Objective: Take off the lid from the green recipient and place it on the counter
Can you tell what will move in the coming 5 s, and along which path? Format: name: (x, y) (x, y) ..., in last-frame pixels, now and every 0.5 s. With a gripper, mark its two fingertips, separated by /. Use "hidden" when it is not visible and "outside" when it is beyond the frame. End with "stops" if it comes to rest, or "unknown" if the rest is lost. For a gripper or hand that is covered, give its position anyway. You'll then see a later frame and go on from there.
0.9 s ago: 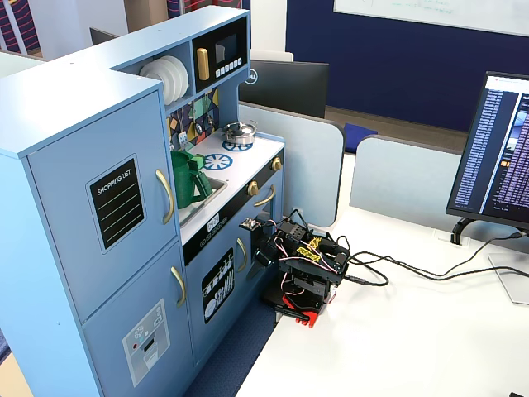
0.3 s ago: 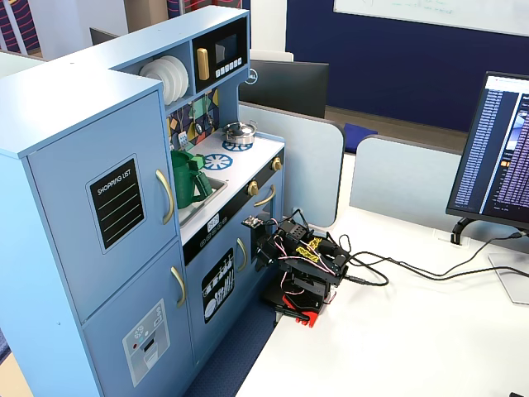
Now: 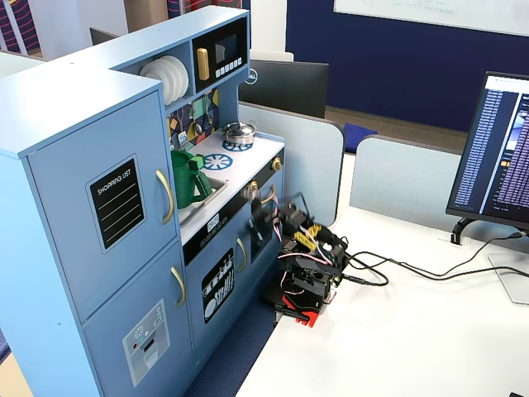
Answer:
green lid: (182, 160) (182, 160) (182, 160) (182, 160) (182, 160) (183, 155) (207, 137) (225, 132) (225, 156) (224, 163) (223, 166)
black robot gripper: (255, 241)/(259, 240) (193, 175)/(205, 161) (188, 171)/(202, 156) (185, 171)/(199, 156) (185, 170)/(197, 158) (187, 162)/(196, 154) (212, 145)/(223, 138) (231, 140)/(241, 135) (231, 162)/(241, 157) (230, 167)/(241, 162) (228, 170)/(241, 165)

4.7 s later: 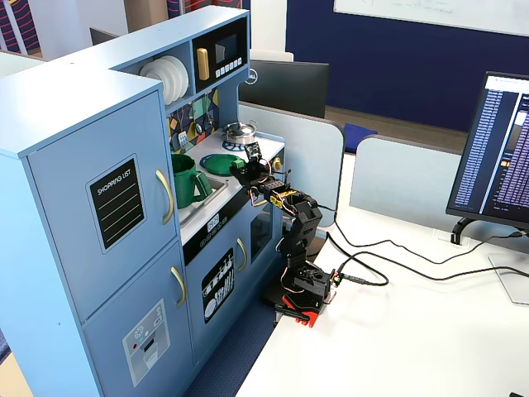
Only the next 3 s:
black robot gripper: (230, 170)/(241, 165) (228, 170)/(241, 165) (227, 179)/(241, 176) (233, 229)/(241, 227) (241, 271)/(244, 272) (248, 277)/(251, 277) (248, 277)/(250, 277)

